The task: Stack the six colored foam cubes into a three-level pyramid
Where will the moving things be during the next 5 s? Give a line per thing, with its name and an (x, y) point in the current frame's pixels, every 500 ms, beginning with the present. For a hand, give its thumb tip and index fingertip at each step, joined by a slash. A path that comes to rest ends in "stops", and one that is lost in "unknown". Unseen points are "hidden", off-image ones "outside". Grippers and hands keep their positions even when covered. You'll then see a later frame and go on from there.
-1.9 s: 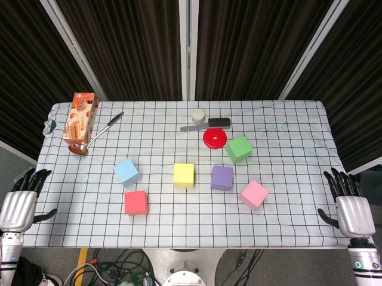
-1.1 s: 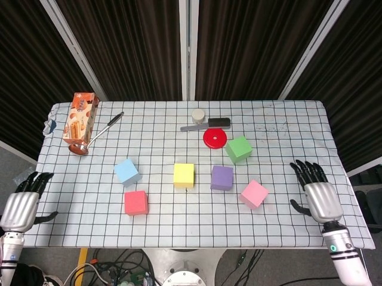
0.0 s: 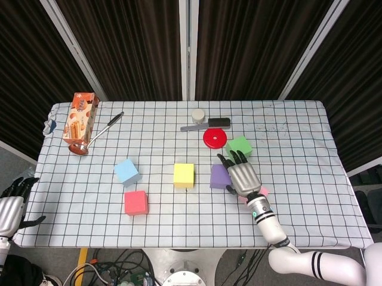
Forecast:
purple foam cube: (221, 177) (212, 173) (203, 176) stops
left robot hand: (45, 217)/(39, 178) (46, 217)/(40, 179) (45, 218)/(39, 179) (45, 218)/(40, 180) (45, 219)/(40, 180) (45, 219)/(40, 181) (57, 213)/(52, 175) (93, 198)/(91, 160) (126, 190)/(124, 153) (131, 186)/(126, 151) (127, 184)/(121, 150)
right robot hand: (227, 187)/(217, 154) (218, 182)/(208, 151) (209, 185)/(195, 155) (208, 185)/(195, 155) (207, 184)/(194, 154) (207, 186)/(194, 154) (218, 181)/(208, 144) (258, 165)/(263, 121) (289, 165)/(305, 121) (298, 165)/(315, 122) (300, 163)/(318, 122)

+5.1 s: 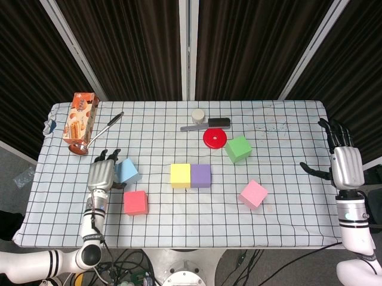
light blue foam cube: (128, 172) (129, 172) (130, 172) (129, 173) (128, 172) (138, 172) (154, 177) (158, 177) stops
left robot hand: (126, 184)/(120, 150) (128, 180)/(124, 149) (130, 179)/(127, 147) (128, 185)/(124, 150) (125, 183)/(119, 148) (134, 183)/(129, 147) (148, 188)/(150, 152) (152, 188)/(157, 152) (154, 188)/(159, 153) stops
right robot hand: (300, 163)/(319, 122) (303, 163)/(323, 122) (306, 163)/(326, 123) (303, 164)/(322, 123) (305, 164)/(324, 125) (306, 164)/(326, 125) (311, 165)/(331, 126) stops

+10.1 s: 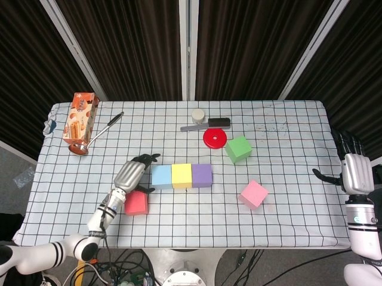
left robot hand: (155, 189)/(160, 155) (153, 189)/(159, 154) (151, 185)/(155, 153) (151, 184)/(155, 151) (152, 183)/(158, 149) (147, 180)/(152, 146) (136, 176)/(138, 141) (122, 189)/(122, 151) (122, 205)/(122, 166) (128, 214)/(130, 175) (128, 211)/(128, 171)
right robot hand: (313, 169)/(332, 131) (313, 170)/(332, 131) (312, 170)/(330, 132) (313, 170)/(332, 132) (315, 170)/(333, 131) (315, 169)/(333, 130) (315, 168)/(333, 129) (317, 165)/(336, 125) (318, 165)/(338, 124) stops

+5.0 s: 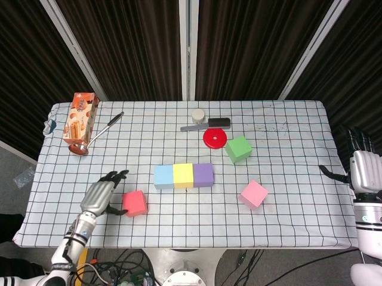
red foam cube: (135, 204) (135, 204) (135, 204) (135, 201) (132, 176) (153, 175) (168, 170) stops
left robot hand: (128, 210)/(128, 171) (133, 220)/(136, 181) (132, 216)/(133, 178) (133, 211)/(134, 175) (130, 188)/(127, 150) (150, 186)/(152, 147) (165, 181)/(173, 144) stops
right robot hand: (319, 166)/(340, 126) (320, 166)/(341, 126) (321, 166)/(342, 127) (322, 166)/(344, 127) (323, 166)/(345, 126) (324, 166)/(345, 126) (328, 165)/(350, 126) stops

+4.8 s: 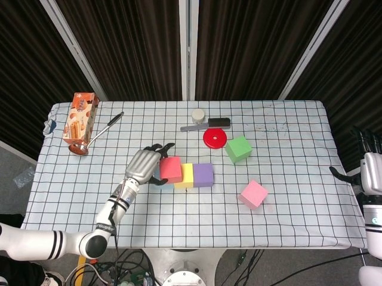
green foam cube: (239, 150) (239, 150) (239, 150) (239, 150) (239, 150) (239, 150) (239, 150) (239, 150) (233, 146) (220, 150) (205, 161)
left robot hand: (168, 179)/(175, 144) (167, 179)/(174, 144) (167, 182)/(175, 147) (167, 184)/(175, 148) (135, 180)/(138, 142) (98, 179)/(94, 140) (76, 180)/(66, 141) (73, 182)/(62, 144) (73, 183)/(62, 146) (70, 184)/(57, 147) (68, 186)/(54, 149)
right robot hand: (329, 167)/(352, 128) (330, 167)/(352, 128) (329, 168)/(351, 129) (329, 169)/(349, 129) (315, 168)/(322, 129) (295, 164)/(285, 127) (258, 158)/(241, 128) (247, 157)/(227, 129) (241, 155)/(223, 124) (227, 160)/(209, 123) (210, 169)/(192, 135)

